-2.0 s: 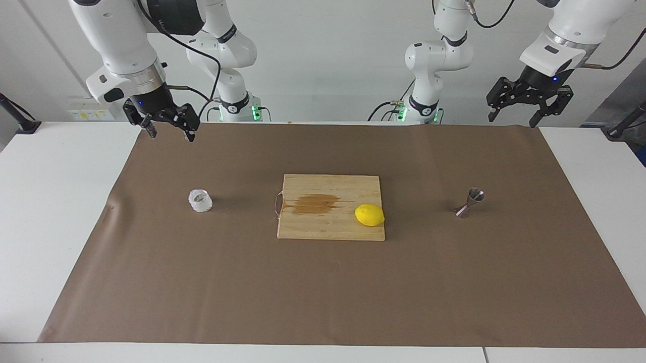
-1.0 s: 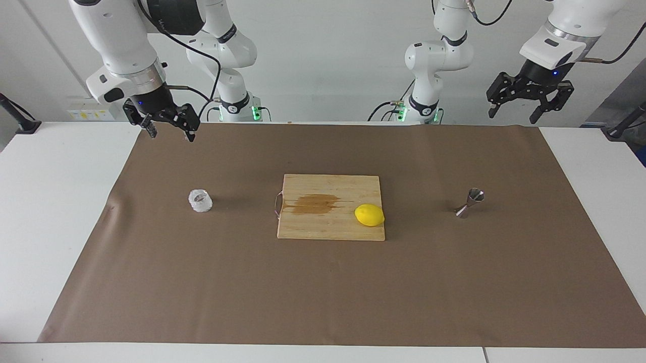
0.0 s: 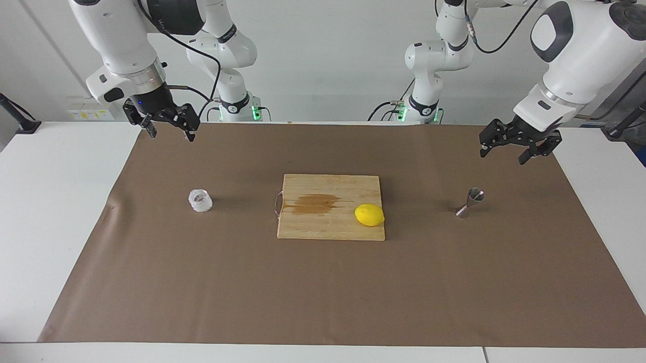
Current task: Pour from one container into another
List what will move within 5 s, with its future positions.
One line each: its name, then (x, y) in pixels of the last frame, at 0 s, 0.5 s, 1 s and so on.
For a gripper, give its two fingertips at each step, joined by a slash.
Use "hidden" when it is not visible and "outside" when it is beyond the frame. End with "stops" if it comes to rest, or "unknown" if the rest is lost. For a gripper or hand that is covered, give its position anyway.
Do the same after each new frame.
robot's left gripper: (485, 155)/(521, 161) (496, 175)/(525, 175) (503, 180)/(517, 169) (505, 187)/(501, 167) (502, 195)/(491, 172) (515, 193)/(501, 170) (510, 190)/(495, 167) (501, 199)/(486, 176) (496, 202)/(479, 179) (491, 207)/(473, 184) (486, 209)/(468, 187)

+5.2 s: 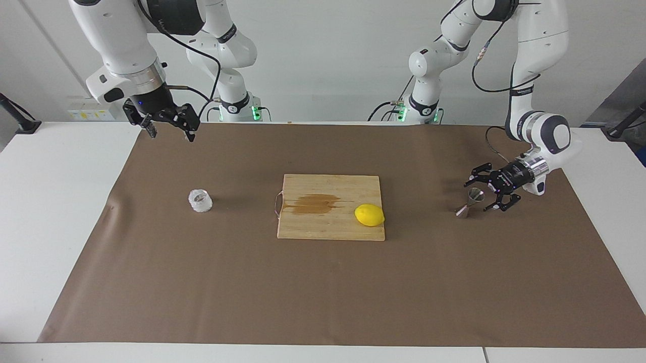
metal jigger: (469, 203) (469, 203) (469, 203) (469, 202) (470, 202) (471, 200) (460, 194) (420, 189) (373, 182) (347, 185) (334, 193)
robot's left gripper: (486, 210)/(468, 188) (484, 210)/(465, 188) (483, 210)/(464, 189) (475, 207)/(463, 193) (472, 204)/(465, 196) (470, 202)/(466, 197) (465, 202)/(461, 198) (418, 201)/(414, 198) (367, 191)/(363, 188) (342, 200)/(338, 197) (327, 207)/(324, 204)

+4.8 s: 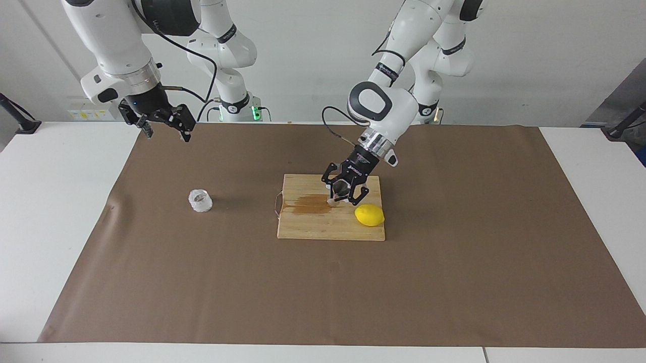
metal jigger: (338, 192) (328, 195) (322, 193) (319, 195) stops
robot's left gripper: (333, 206)/(329, 203) (323, 207)/(319, 204) (318, 207)/(315, 204) (314, 207)/(311, 204) (314, 207)/(311, 204) (317, 209)/(308, 202) (319, 211)/(307, 200) (319, 211)/(307, 201) (324, 212)/(305, 194) (324, 211)/(304, 192) (332, 203)/(311, 183)

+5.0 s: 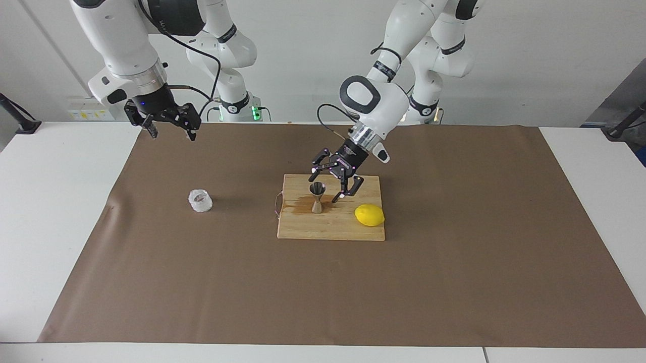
robot's left gripper: (334, 203)/(312, 183) (367, 204)/(344, 181) (379, 203)/(362, 176) (381, 197)/(371, 171) (397, 190)/(398, 166) (423, 177)/(437, 159) (439, 159)/(464, 148) (472, 151)/(505, 147) (502, 145)/(538, 145) (503, 139)/(540, 140) (498, 136)/(534, 138)

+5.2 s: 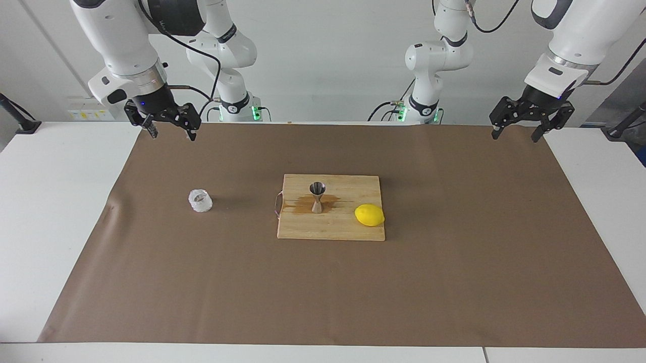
robot's right gripper: (157, 135)/(192, 138) (157, 135)/(192, 138) (157, 135)/(192, 138) (158, 138)/(194, 137) (172, 161)/(204, 148) (180, 183)/(204, 163) (181, 183)/(204, 163) (176, 187)/(193, 164) (177, 199)/(188, 176) (186, 209)/(193, 187) (193, 213)/(200, 191)

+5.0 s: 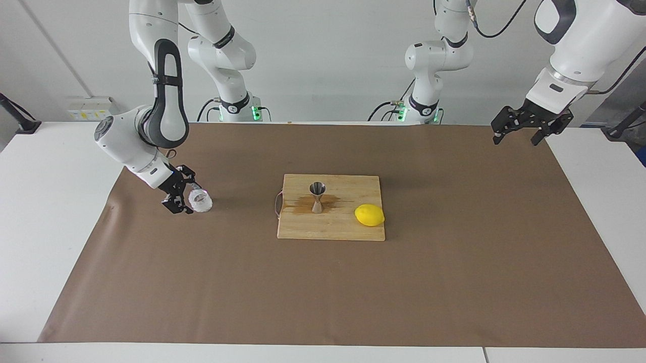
small translucent cup: (200, 201) (200, 201) (203, 198) (206, 199) (213, 200) (226, 198) (246, 194) (271, 186) (296, 179) (303, 179) (303, 180)
robot's right gripper: (192, 212)/(199, 190) (198, 213)/(205, 191) (200, 210)/(205, 196) (204, 209)/(207, 198) (211, 211)/(215, 200) (226, 210)/(230, 199) (242, 206)/(247, 194) (266, 197)/(272, 185) (289, 190)/(295, 178) stops

